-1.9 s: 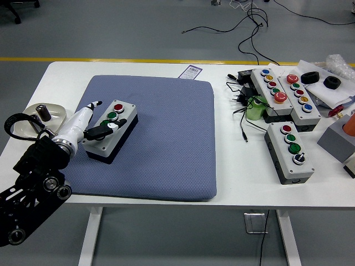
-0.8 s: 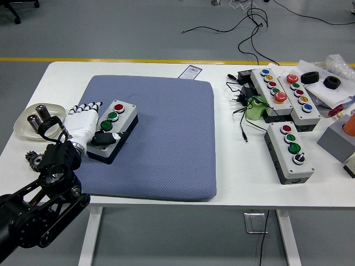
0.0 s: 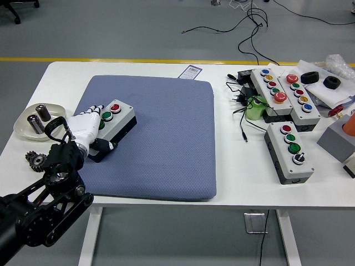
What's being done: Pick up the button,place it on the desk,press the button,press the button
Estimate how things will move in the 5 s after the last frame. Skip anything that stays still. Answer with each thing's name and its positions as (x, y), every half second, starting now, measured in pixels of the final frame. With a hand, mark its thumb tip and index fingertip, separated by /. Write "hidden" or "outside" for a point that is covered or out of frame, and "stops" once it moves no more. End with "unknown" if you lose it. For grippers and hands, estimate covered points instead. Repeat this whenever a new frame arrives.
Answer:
grey push-button box: (107, 130) (105, 129) (104, 126) (125, 126) (136, 128) (127, 139) (117, 146) (115, 148) stops
white five-fingered robot hand: (116, 145)/(103, 107) (115, 143)/(101, 106) (113, 139)/(101, 103) (129, 142)/(129, 104) (136, 145)/(146, 107) (126, 155)/(139, 120) (119, 160)/(131, 125) (122, 153)/(137, 110) (133, 122)/(138, 63) (127, 117)/(117, 115) (128, 128)/(119, 126)

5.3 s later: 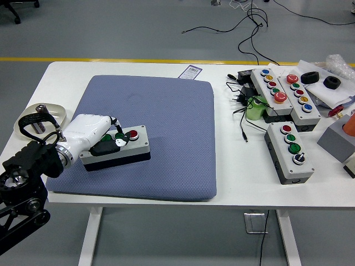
white five-fingered robot hand: (129, 134)/(121, 134) (130, 139)/(122, 134) (134, 127)/(126, 123) (138, 133)/(131, 129) (139, 137)/(133, 131) (138, 121)/(131, 116) (115, 72)/(113, 64) (96, 69)/(98, 60) (74, 66)/(82, 67) (68, 70)/(77, 72) (67, 72)/(75, 74)

